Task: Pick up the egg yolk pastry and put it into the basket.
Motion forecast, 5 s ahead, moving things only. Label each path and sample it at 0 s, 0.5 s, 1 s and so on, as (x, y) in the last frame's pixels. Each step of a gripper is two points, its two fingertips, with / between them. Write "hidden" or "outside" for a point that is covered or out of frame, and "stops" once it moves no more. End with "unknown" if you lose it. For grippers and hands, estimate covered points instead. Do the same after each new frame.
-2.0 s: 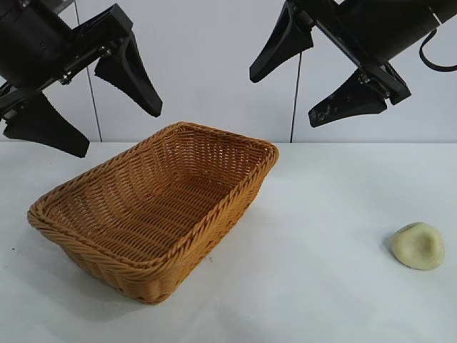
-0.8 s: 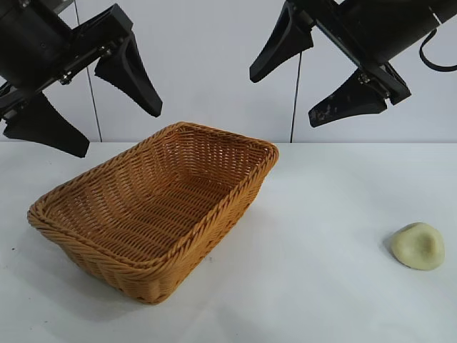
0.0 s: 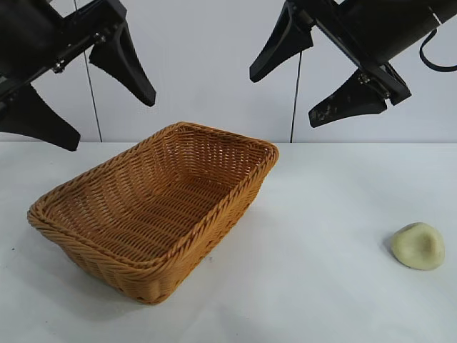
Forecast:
woven wicker basket: (154, 210) (154, 210) (154, 210) (154, 210) (154, 210) (154, 210) (159, 210) (170, 211) (184, 200) (195, 188) (207, 192)
left gripper: (76, 144)/(152, 101) (17, 177)/(116, 123) (5, 197)/(114, 139) (0, 236)/(89, 170) (13, 255)/(101, 178) (33, 283)/(110, 208) (58, 291)/(114, 232) (75, 270)/(102, 238) (82, 237)/(96, 225) (75, 205)/(94, 202) (81, 190)/(104, 193)

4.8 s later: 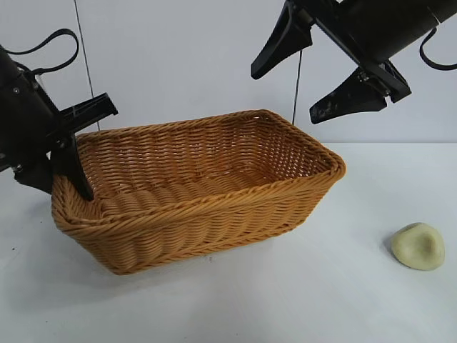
woven wicker basket: (197, 189) (217, 195) (216, 219) stops
left gripper: (69, 198)/(91, 199) (95, 181)/(117, 188) (96, 202)/(120, 210) (76, 207)/(129, 199) (50, 189)/(124, 176) (14, 133)/(83, 130) (0, 104)/(34, 100) outside outside outside outside
right gripper: (254, 76)/(313, 118) (254, 76)/(313, 118) (254, 76)/(313, 118) (254, 76)/(313, 118) (254, 76)/(313, 118) (254, 76)/(313, 118) (254, 76)/(313, 118) (254, 76)/(313, 118) (259, 82)/(318, 121) (267, 92)/(328, 127) (275, 102)/(337, 132)

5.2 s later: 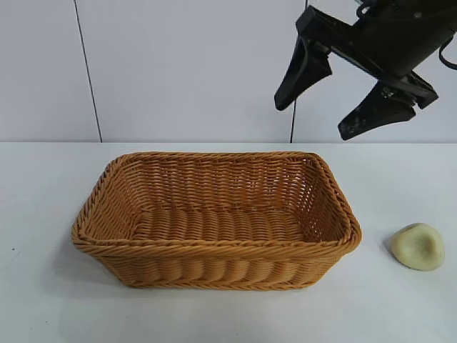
pale yellow egg yolk pastry: (418, 246) (418, 246) (418, 246) (418, 246) (418, 246) (431, 229) (429, 137) (392, 100) (289, 107) (222, 138) (223, 214)
right gripper: (278, 107)/(342, 135) (338, 140)/(400, 153) (398, 174)/(456, 171) (390, 228)/(456, 224) (397, 251)/(448, 252) (422, 237)/(450, 227) (422, 145)/(446, 133) (383, 108)/(410, 95) (281, 116)/(307, 102) (215, 147)/(237, 135) (213, 221)/(238, 209)

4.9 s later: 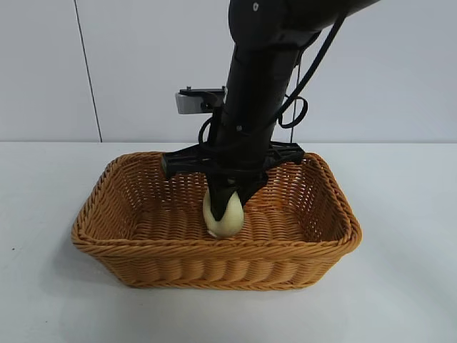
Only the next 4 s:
pale yellow egg yolk pastry: (223, 212) (221, 224) stops
right gripper: (217, 219)/(234, 208) (193, 223)/(257, 211) (197, 146)/(266, 134) (204, 50)/(276, 40) (308, 43)/(376, 34) (424, 40)/(456, 35) (419, 64)/(456, 60) outside outside

